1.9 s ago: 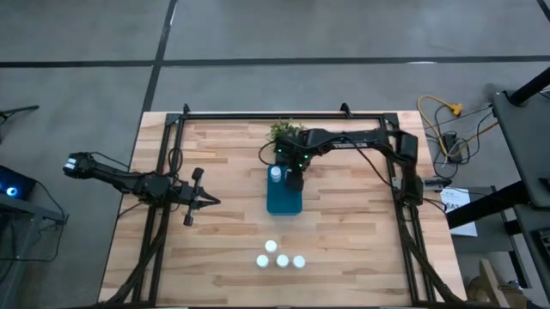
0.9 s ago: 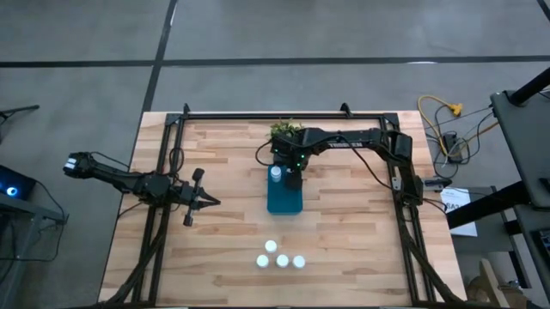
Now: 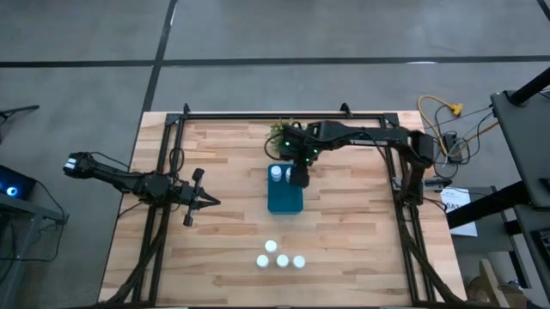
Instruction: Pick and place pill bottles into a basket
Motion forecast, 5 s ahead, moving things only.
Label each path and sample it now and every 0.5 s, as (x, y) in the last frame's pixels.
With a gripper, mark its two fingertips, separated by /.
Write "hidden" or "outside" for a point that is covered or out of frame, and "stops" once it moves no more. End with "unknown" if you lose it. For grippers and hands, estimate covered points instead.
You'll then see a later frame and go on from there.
robot's left gripper: (220, 203)/(220, 203) (220, 205)/(220, 205) (219, 207)/(219, 207) (219, 207)/(219, 207) (219, 207)/(219, 207) (220, 206)/(220, 206) (217, 211)/(217, 211) (216, 216)/(216, 216) (221, 215)/(221, 215) stops
robot's right gripper: (292, 175)/(293, 166) (294, 208)/(293, 196) (299, 233)/(298, 221) (303, 237)/(304, 226) (310, 222)/(310, 222) (324, 211)/(324, 211) (336, 207)/(336, 207) (337, 196)/(337, 196) (335, 186)/(335, 186) (339, 172)/(339, 172) (345, 173)/(345, 173)

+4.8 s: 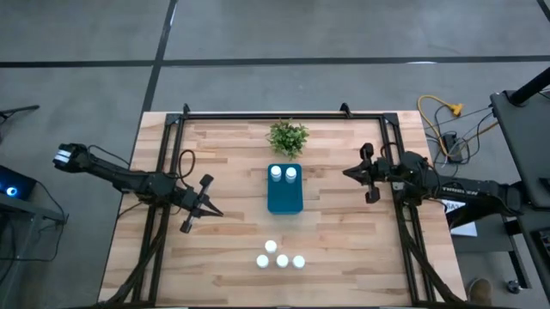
robot's left gripper: (222, 214)/(222, 214) (223, 212)/(223, 212) (242, 211)/(242, 211) (253, 215)/(251, 219) (260, 211)/(252, 229) (268, 219)/(260, 238) (272, 230)/(263, 247) (275, 226)/(267, 243) (277, 233)/(269, 249) stops

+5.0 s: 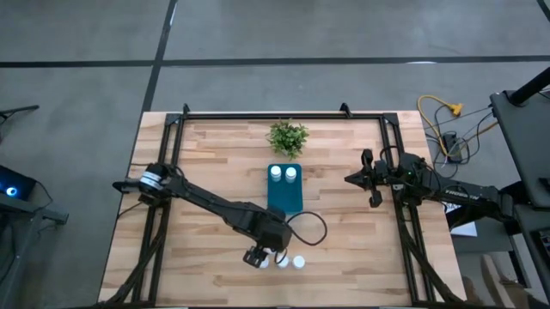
white pill bottle: (271, 246) (271, 246) (271, 246) (271, 246) (271, 246) (271, 246) (272, 246) hidden hidden (278, 190) (276, 189)
robot's left gripper: (278, 237)/(270, 253) (278, 238)/(269, 253) (277, 241)/(270, 253) (279, 245)/(274, 254) (281, 244)/(274, 256) (282, 244)/(274, 256) (280, 245)/(276, 253) (281, 239)/(276, 247) (283, 197)/(280, 205) (281, 181)/(279, 189) (280, 180)/(277, 188)

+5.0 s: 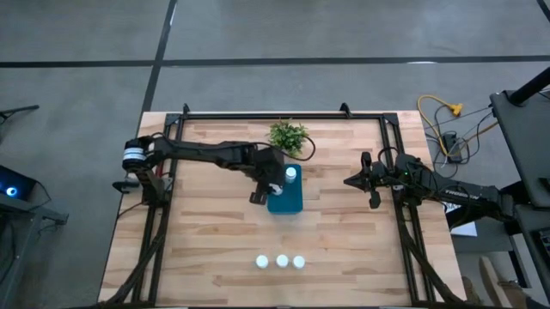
robot's left gripper: (280, 180)/(277, 188) (281, 180)/(278, 187) (280, 179)/(278, 186) (280, 179)/(278, 186) (280, 178)/(278, 187) (280, 177)/(278, 188) (278, 178)/(276, 189) (280, 176)/(277, 188) (281, 174)/(277, 188) (273, 164)/(271, 179) (254, 159)/(253, 174)

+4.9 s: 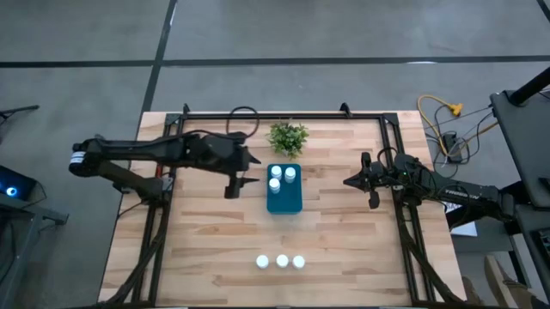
robot's left gripper: (260, 160)/(259, 176) (238, 162)/(238, 176) (234, 175)/(232, 189) (228, 173)/(227, 187) (223, 176)/(222, 190) (220, 179)/(220, 192) (219, 178)/(218, 191) (219, 178)/(218, 192) (220, 180)/(219, 192) (219, 187)/(219, 188) (219, 187)/(219, 188)
robot's right gripper: (343, 182)/(343, 182) (343, 182)/(343, 182) (343, 182)/(343, 182) (343, 182)/(343, 182) (343, 182)/(343, 182) (343, 182)/(343, 182) (344, 175)/(344, 175) (339, 173)/(339, 173) (313, 199)/(313, 199) (301, 207)/(301, 207) (298, 232)/(298, 231)

